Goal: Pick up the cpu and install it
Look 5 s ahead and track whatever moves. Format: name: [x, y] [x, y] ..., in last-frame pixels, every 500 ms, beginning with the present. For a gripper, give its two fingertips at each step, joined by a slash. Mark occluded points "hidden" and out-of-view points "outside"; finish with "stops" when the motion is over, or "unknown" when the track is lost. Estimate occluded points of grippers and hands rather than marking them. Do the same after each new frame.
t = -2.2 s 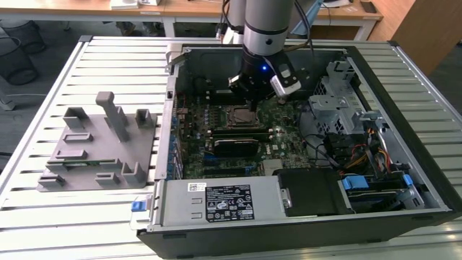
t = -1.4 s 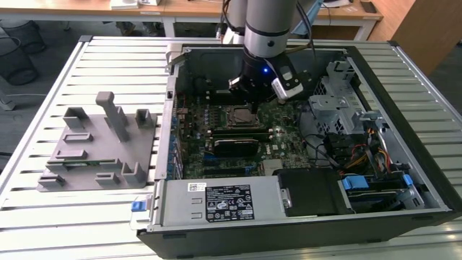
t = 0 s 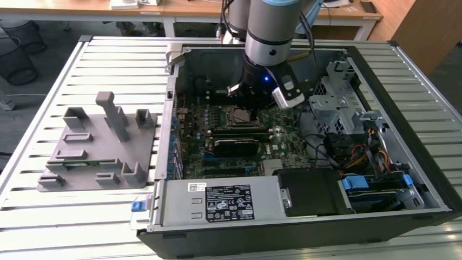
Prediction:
gripper: [252, 120]/[251, 120] [247, 122]/[246, 122] [243, 123]/[243, 123] [239, 124]/[238, 124] [237, 126]/[237, 126] [237, 126]/[236, 126] [237, 125]/[236, 125] [236, 127]/[236, 127] [233, 127]/[233, 127] stops

